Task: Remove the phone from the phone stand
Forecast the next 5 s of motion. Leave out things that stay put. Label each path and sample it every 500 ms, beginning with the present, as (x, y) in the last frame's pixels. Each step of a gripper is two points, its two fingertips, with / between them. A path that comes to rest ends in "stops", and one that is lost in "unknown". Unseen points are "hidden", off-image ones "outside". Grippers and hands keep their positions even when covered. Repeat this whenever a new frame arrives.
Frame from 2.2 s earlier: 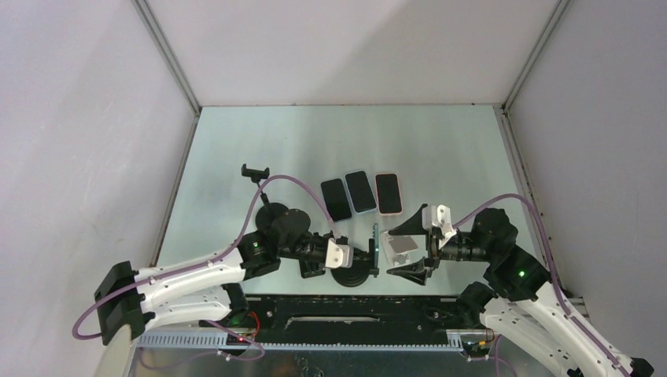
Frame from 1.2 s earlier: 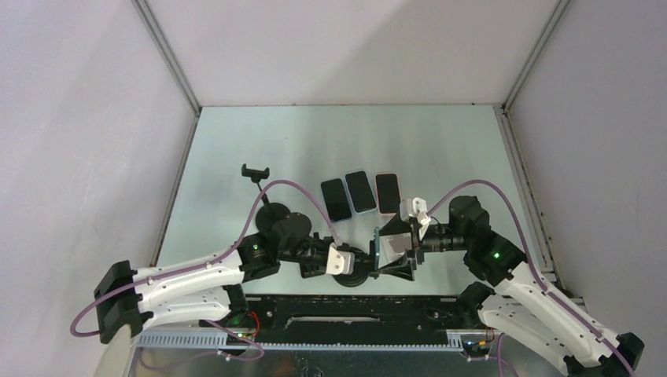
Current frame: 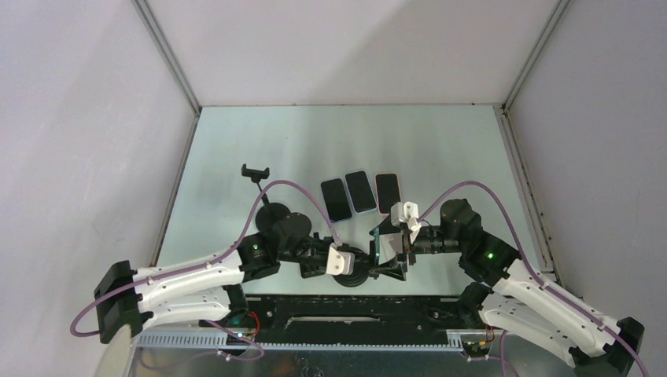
robot's left gripper: (362, 258)/(362, 258) (362, 257)/(362, 258) (365, 245)/(361, 271) (370, 248)/(367, 274) (370, 251)/(370, 273) (371, 255)/(371, 271) (370, 250)/(371, 270) (370, 255)/(370, 266) stops

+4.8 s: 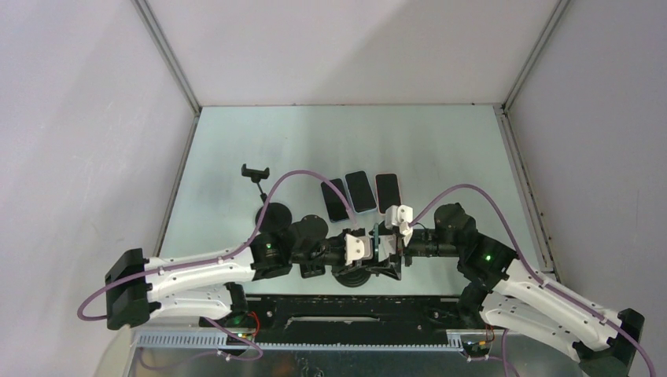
robot's left gripper: (371, 254)/(371, 264) (371, 255)/(372, 264) (371, 256)/(372, 265) (372, 254)/(372, 264) (370, 252)/(371, 262) (373, 254)/(374, 264) (374, 252)/(375, 262) (372, 251)/(374, 260) (373, 262)/(373, 271) (373, 269)/(373, 276) (372, 264)/(372, 284)

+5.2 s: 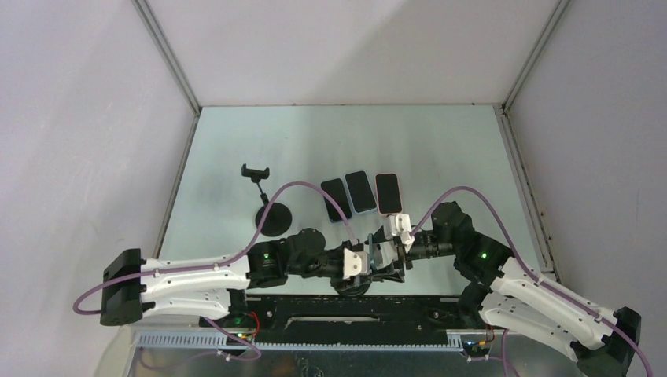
robot's left gripper: (373, 263)/(372, 283) (373, 260)/(374, 280) (372, 261)/(374, 282) (370, 254)/(372, 275) (369, 256)/(371, 276) (369, 254)/(371, 278) (369, 256)/(371, 272) stops

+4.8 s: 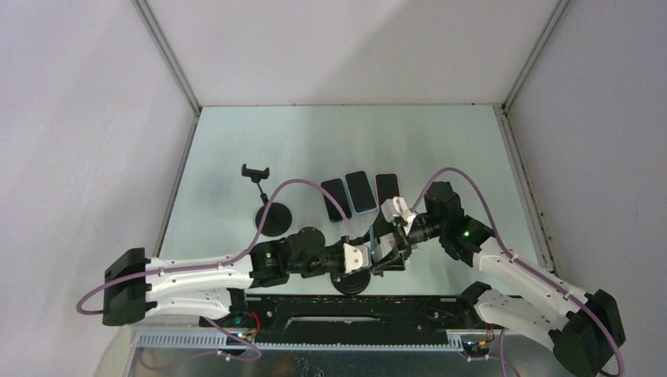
robot's right gripper: (367, 266)/(360, 240) (365, 274)/(360, 238) (365, 274)/(366, 237) (367, 275)/(368, 238) (367, 273)/(368, 243) (367, 268)/(371, 238) (367, 265)/(372, 238) (367, 264)/(371, 236) (365, 255)/(365, 228) (364, 250)/(361, 224) (369, 253)/(363, 228)

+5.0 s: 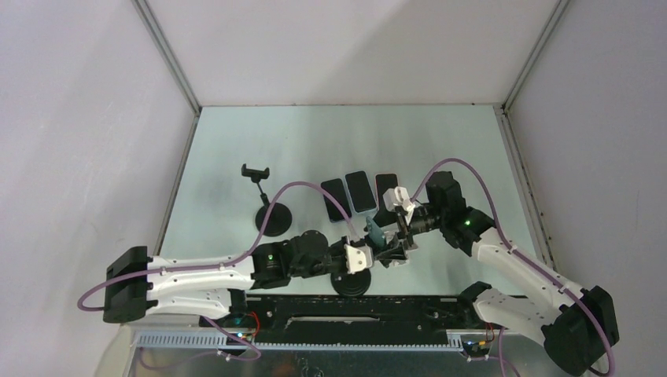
teal phone: (376, 238) (402, 334) (410, 365) (410, 366) (410, 366) (410, 366) (410, 366) (407, 348) (403, 323) (391, 271) (380, 219)
black round-base phone stand: (357, 268) (378, 307) (393, 322) (393, 322) (393, 322) (393, 322) (393, 322) (383, 311) (369, 295) (358, 265) (350, 236)
robot's left gripper: (372, 258)/(373, 264) (380, 312)/(380, 312) (376, 292)/(376, 292) (371, 266)/(365, 301) (396, 297)/(377, 324) (400, 327)/(379, 343) (401, 329)/(386, 338) (398, 327)/(394, 330) (375, 307)/(372, 311) (361, 249)/(362, 254) (354, 225)/(356, 229)
robot's right gripper: (369, 253)/(364, 229) (371, 222)/(371, 222) (378, 201)/(378, 201) (392, 200)/(406, 192) (411, 212)/(425, 206) (416, 220)/(431, 214) (418, 222)/(433, 216) (419, 224)/(434, 218) (425, 221)/(440, 215) (425, 215)/(446, 206) (405, 194)/(420, 188)

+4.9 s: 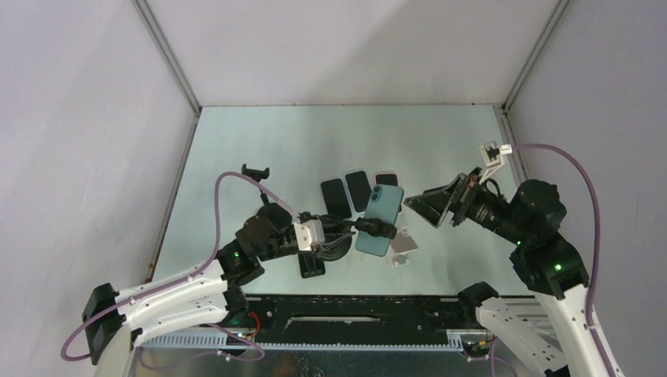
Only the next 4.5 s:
teal phone: (379, 220) (385, 212) (389, 206) (389, 205) (390, 202) (391, 201) (395, 195) (385, 189) stops
black round-base phone stand: (349, 236) (354, 230) (359, 224) (361, 223) (363, 222) (362, 221) (358, 220) (363, 214) (368, 213) (372, 222)
robot's left gripper: (354, 226)/(355, 230) (362, 223)/(363, 228) (368, 212)/(369, 217) (369, 210)/(369, 215) (371, 205)/(372, 211) (371, 204)/(372, 210) (367, 204)/(368, 208) (365, 204)/(367, 208) (369, 205)/(371, 209) (376, 212)/(378, 216)
robot's right gripper: (405, 198)/(422, 191) (400, 180)/(400, 180) (387, 195)/(384, 189) (397, 184)/(384, 172) (394, 188)/(375, 175) (392, 191)/(379, 177) (388, 185)/(393, 169) (366, 188)/(385, 165) (363, 189)/(385, 162) (370, 196)/(389, 168)

